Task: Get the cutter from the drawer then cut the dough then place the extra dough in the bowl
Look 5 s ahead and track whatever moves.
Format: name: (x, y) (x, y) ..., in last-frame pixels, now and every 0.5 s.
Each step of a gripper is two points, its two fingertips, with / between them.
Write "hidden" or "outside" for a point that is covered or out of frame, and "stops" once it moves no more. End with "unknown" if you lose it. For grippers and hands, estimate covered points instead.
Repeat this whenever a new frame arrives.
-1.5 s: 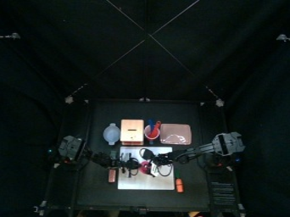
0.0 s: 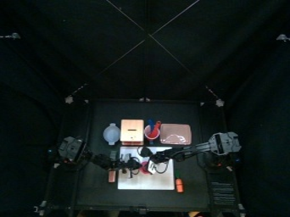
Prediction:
round magenta dough cutter: (146, 167) (146, 167) (146, 167) (146, 166) (147, 166) (155, 165) (160, 165) (161, 165) stops
right gripper: (146, 166)/(147, 169) (146, 166)/(148, 169) (146, 165)/(148, 168) (146, 165)/(147, 168) (147, 165)/(148, 167) (152, 164)/(153, 166) (155, 163)/(156, 165) (155, 163)/(156, 165) (154, 162)/(155, 163) (151, 159)/(152, 159) (151, 158)/(152, 159)

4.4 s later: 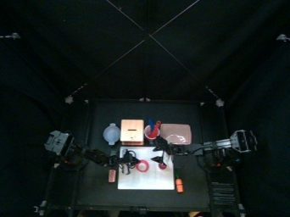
pink dough: (142, 166) (142, 166) (142, 166) (142, 166) (144, 165) (140, 156) (123, 137) (112, 130) (112, 132) stops
left gripper: (140, 161)/(140, 162) (142, 159)/(143, 164) (142, 159)/(142, 164) (141, 159)/(141, 163) (143, 160)/(143, 162) (138, 151)/(138, 153) (121, 132)/(121, 134) (110, 126)/(110, 127) (112, 129)/(112, 130) (116, 128)/(115, 131) (117, 129)/(117, 138)
right gripper: (151, 159)/(152, 159) (151, 159)/(152, 159) (152, 158)/(153, 159) (153, 158)/(154, 159) (153, 157)/(154, 158) (154, 156)/(154, 157) (154, 155)/(155, 156) stops

